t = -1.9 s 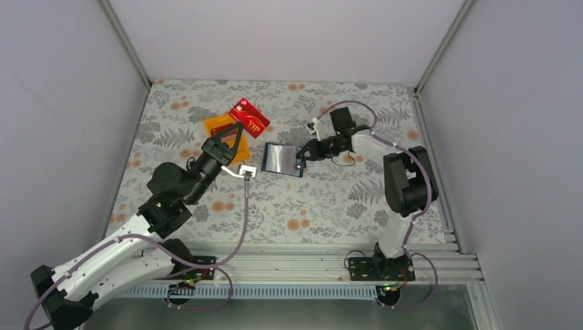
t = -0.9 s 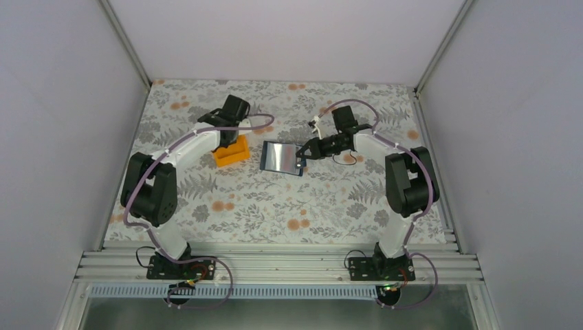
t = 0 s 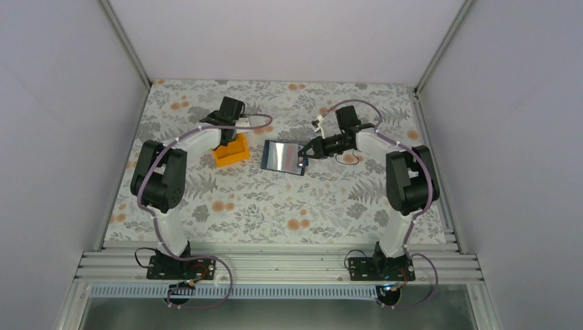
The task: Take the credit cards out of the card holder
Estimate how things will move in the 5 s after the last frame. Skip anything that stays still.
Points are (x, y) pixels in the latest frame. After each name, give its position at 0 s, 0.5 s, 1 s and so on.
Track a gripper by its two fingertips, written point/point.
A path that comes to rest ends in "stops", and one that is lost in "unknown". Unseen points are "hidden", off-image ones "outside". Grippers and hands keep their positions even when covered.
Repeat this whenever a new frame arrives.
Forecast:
dark blue card holder: (283, 158) (282, 158) (282, 152) (275, 138) (263, 136) (261, 141) (263, 138) (268, 131) (267, 130) stops
red credit card: (289, 159) (289, 159) (289, 152) (282, 139) (270, 137) (271, 142) (276, 141) (281, 135) (277, 133) (273, 131) (272, 133)
robot's left gripper: (220, 125)/(220, 126) (217, 119)/(221, 135) (215, 99)/(226, 126) (246, 99)/(262, 123) (253, 120)/(262, 144) (248, 124)/(253, 148) (250, 125)/(252, 146) (260, 135)/(260, 136) (259, 126)/(261, 140) (261, 121)/(267, 139) (258, 128)/(259, 129)
robot's right gripper: (300, 154)/(301, 154) (299, 154)/(300, 154) (300, 149)/(301, 150) (288, 134)/(289, 133) (278, 134)/(279, 133) (280, 140)/(280, 138) (286, 137)/(286, 135) (275, 131)/(276, 125) (267, 122)/(268, 120) (264, 122)/(265, 121) (264, 126)/(266, 124)

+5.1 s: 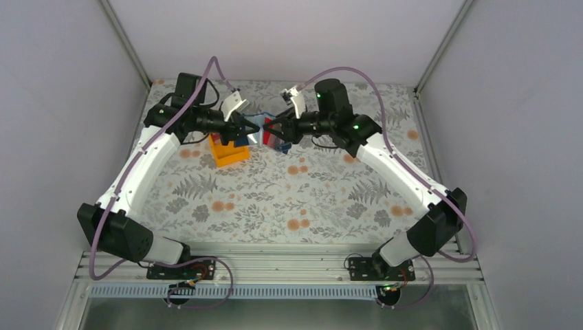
dark blue card holder: (262, 130) (260, 129) (259, 129) (260, 133) (258, 134) (252, 133) (250, 133) (251, 134) (254, 136) stops
red credit card: (271, 133) (268, 129) (266, 130) (267, 134) (264, 135) (256, 134) stops
robot's left gripper: (258, 127)/(258, 128) (252, 126)/(253, 127) (251, 126)/(251, 128) (221, 110)/(230, 115) (253, 130)/(257, 137) (247, 126)/(251, 133) (250, 129)/(251, 130) stops
robot's right gripper: (264, 127)/(268, 123) (275, 136)/(281, 125) (276, 133)/(276, 132) (288, 125)/(290, 124) (267, 136)/(269, 135) (264, 137)/(265, 136) (263, 137)/(264, 136) (267, 138)/(268, 135) (271, 137)/(271, 136) stops

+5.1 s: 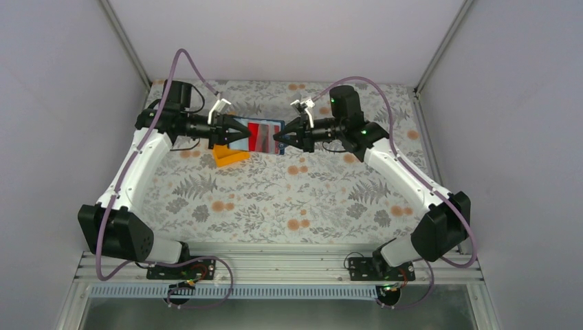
dark blue card holder: (257, 135) (259, 135) (262, 136) (264, 135) (284, 128) (298, 124) stops
red credit card: (258, 138) (259, 138) (260, 138) (260, 137) (249, 130) hidden hidden hidden hidden hidden (223, 133)
robot's left gripper: (249, 132)/(249, 132) (247, 131)/(247, 131) (255, 133)/(255, 137) (258, 138)/(258, 138) (246, 129)/(247, 129) (237, 118)/(238, 118) (223, 129)/(223, 130) (223, 131)/(223, 131) (223, 132)/(223, 133) (219, 124)/(223, 135) (222, 117)/(232, 136)
robot's right gripper: (275, 136)/(276, 135) (281, 137)/(282, 136) (281, 138)/(281, 137) (282, 138)/(282, 137) (308, 125)/(308, 125) (316, 126)/(317, 126) stops

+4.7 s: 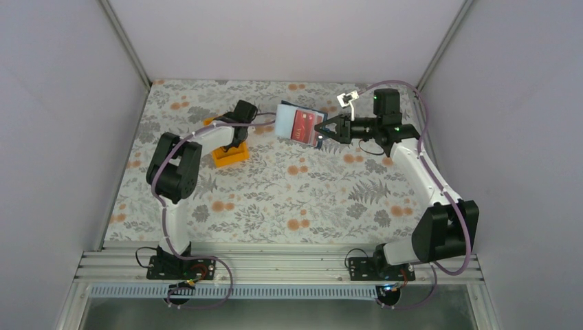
robot's left gripper: (220, 122)/(226, 139) (224, 109)/(236, 130) (217, 75)/(236, 101) (284, 111)/(286, 129) (285, 119)/(289, 131) (286, 121)/(289, 132) (291, 124)/(293, 134) (292, 126)/(293, 132) (293, 126)/(293, 127) (282, 123)/(282, 124) (284, 122)/(284, 123)

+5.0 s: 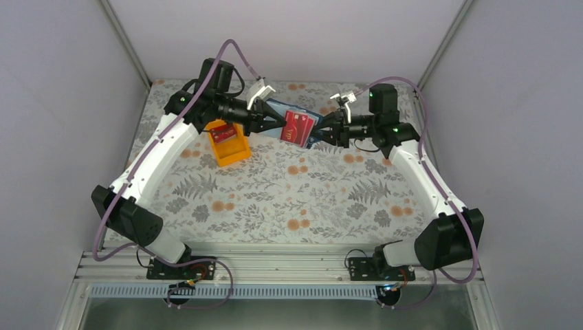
robot's left gripper: (285, 122)/(285, 123) (283, 119)/(283, 120) (284, 120)/(284, 120) (281, 120)/(282, 125) (283, 122)/(284, 123) (278, 122)/(278, 122) (271, 121)/(271, 121) (277, 124)/(277, 124) (275, 121)/(275, 121) (279, 123)/(280, 128) (280, 121)/(281, 125)

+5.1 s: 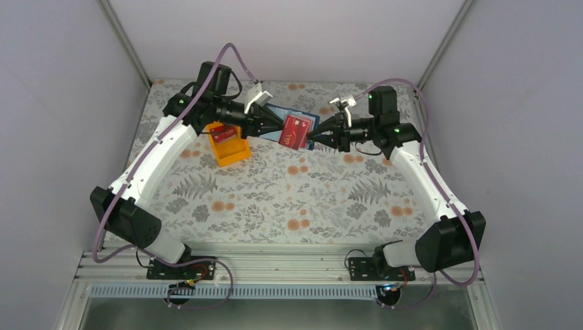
dark blue card holder: (290, 127) (289, 127) (289, 127) (290, 126) (292, 126) (291, 125) (290, 123) (289, 135) (289, 166) (292, 180) (292, 180)
red credit card: (293, 132) (292, 131) (290, 130) (290, 130) (290, 130) (278, 123) (264, 114) (248, 106) (235, 99) (233, 103) (228, 107)
robot's left gripper: (282, 123)/(282, 127) (286, 128)/(286, 129) (279, 126)/(279, 126) (275, 123)/(275, 126) (283, 125)/(284, 133) (284, 130)/(284, 131) (265, 119)/(266, 120) (240, 108)/(241, 108) (227, 103)/(227, 103) (226, 104)/(227, 104) (219, 111)/(219, 111)
robot's right gripper: (308, 136)/(308, 134) (308, 137)/(308, 135) (308, 136)/(308, 135) (308, 135)/(308, 134) (308, 135)/(308, 134) (309, 136)/(309, 135) (309, 134)/(309, 133) (309, 129)/(310, 128) (302, 175)/(303, 176) (322, 150)/(341, 152) (276, 120)/(290, 104)

